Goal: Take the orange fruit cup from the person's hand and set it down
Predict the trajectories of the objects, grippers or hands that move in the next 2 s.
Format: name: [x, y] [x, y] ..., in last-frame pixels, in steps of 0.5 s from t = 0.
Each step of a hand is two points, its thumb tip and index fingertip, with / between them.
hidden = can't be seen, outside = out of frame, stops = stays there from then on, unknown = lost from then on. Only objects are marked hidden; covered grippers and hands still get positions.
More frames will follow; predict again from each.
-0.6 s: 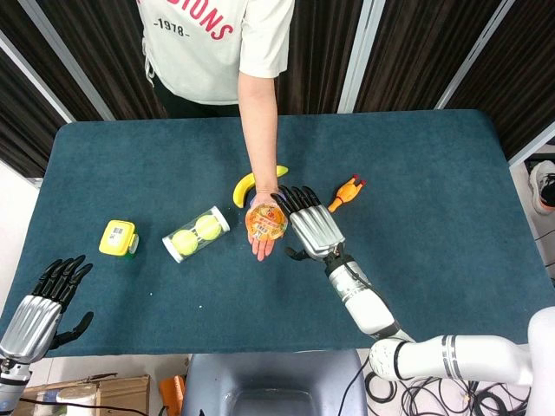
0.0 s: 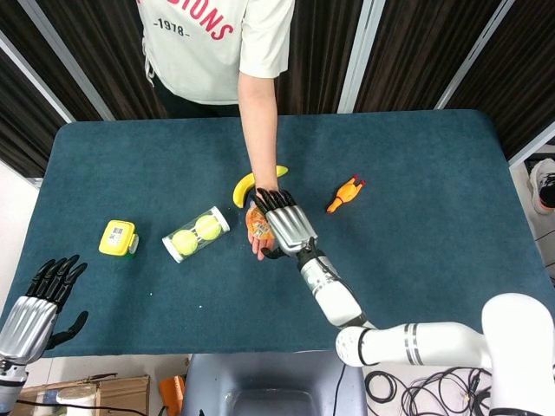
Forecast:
orange fruit cup: [266, 222] [274, 225] [308, 239] [351, 269] [351, 278]
left robot hand: [86, 312]/[86, 263] [83, 312]/[82, 264] [83, 313]/[82, 265] [84, 314]/[83, 266] [76, 315]/[73, 266]
right robot hand: [262, 250]/[252, 196] [267, 247]/[256, 204] [300, 258]/[290, 218] [342, 287]/[330, 246] [370, 302]/[358, 250]

